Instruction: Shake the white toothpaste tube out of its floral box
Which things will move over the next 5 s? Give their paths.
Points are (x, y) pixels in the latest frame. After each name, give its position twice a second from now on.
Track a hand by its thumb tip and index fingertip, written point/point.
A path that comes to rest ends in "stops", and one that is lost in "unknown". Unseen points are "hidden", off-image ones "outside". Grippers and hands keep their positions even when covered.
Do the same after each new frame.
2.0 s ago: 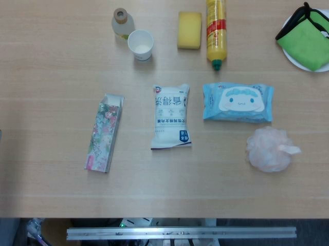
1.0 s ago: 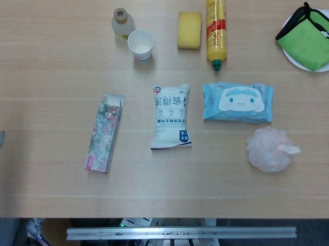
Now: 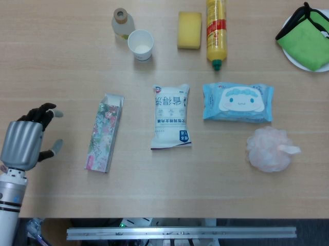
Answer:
floral toothpaste box: (104, 134) (104, 134) (104, 134) (104, 134) (104, 134) (103, 132) (99, 127) (94, 123) (93, 123) (92, 122) (91, 121)
five-fingered robot hand: (61, 140)/(62, 115) (79, 139)/(83, 114) (92, 138)/(97, 113) (104, 143)/(110, 118) (112, 147)/(121, 123) (107, 149)/(114, 126) (93, 145)/(101, 124) (85, 140)/(91, 116) (94, 143)/(99, 108) (90, 135)/(95, 98) (86, 135)/(90, 100)

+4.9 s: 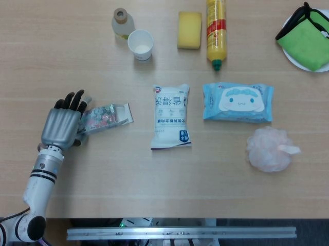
floral toothpaste box: (91, 121) (90, 121) (90, 120) (88, 119) (79, 105) (64, 97) (48, 80) (50, 84) (67, 93) (63, 97) (74, 113)
five-fingered robot hand: (86, 135)/(90, 99) (85, 135)/(88, 107) (86, 135)/(88, 109) (82, 134)/(86, 109) (72, 118)/(81, 96) (59, 111)/(73, 88) (51, 95)/(67, 75) (51, 98)/(63, 76) (59, 109)/(64, 82) (53, 114)/(56, 84) (49, 121)/(54, 82)

